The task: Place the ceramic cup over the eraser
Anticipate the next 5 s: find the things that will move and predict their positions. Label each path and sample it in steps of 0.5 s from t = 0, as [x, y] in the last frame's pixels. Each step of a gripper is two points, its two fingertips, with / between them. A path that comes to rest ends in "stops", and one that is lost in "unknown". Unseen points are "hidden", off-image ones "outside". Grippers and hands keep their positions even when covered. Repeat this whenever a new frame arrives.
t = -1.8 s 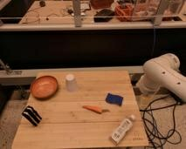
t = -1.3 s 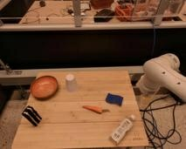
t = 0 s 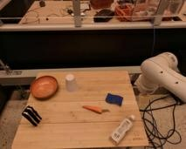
robot's right gripper: [139, 105]/[134, 84] [129, 101]/[124, 80] [122, 97]/[116, 77] [114, 95]/[107, 74] [108, 91]/[101, 71] [101, 89]/[93, 69] [94, 87]/[85, 68] [90, 85]/[80, 66] [87, 84]/[76, 66] [84, 84]/[73, 66] [82, 84]/[71, 67]

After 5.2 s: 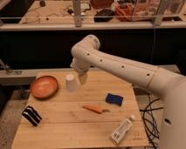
robot's right gripper: [81, 84]/[71, 67] [80, 84]/[70, 67] [78, 84]/[68, 68] [77, 84]/[67, 69] [77, 84]/[66, 70] [76, 85]/[65, 72] [74, 85]/[63, 73] [74, 86]/[63, 74] [74, 86]/[63, 75] [75, 87]/[63, 75] [72, 84]/[66, 79]

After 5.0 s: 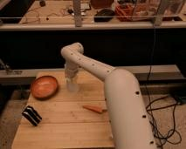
white cup: [72, 84] [73, 85] [73, 84] [74, 81] [75, 80] [75, 78] [70, 78] [64, 79] [57, 81] [51, 83] [46, 86]
robot's right gripper: [72, 84]/[66, 79] [70, 81]/[69, 80] [69, 79]/[68, 78] [70, 76]/[69, 75] [72, 76]/[71, 75] [72, 74]/[71, 73] [67, 74]/[66, 73] [61, 75]/[60, 75] [54, 77]/[52, 76] [48, 79]/[46, 78] [41, 82]/[39, 81]

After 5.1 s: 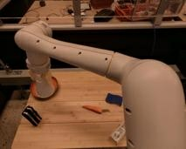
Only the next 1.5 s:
white cup: [44, 86] [39, 88] [34, 92] [32, 97]
robot's right gripper: [40, 82]/[38, 82] [35, 85]/[33, 85] [30, 89]/[28, 89] [27, 94]/[24, 94]

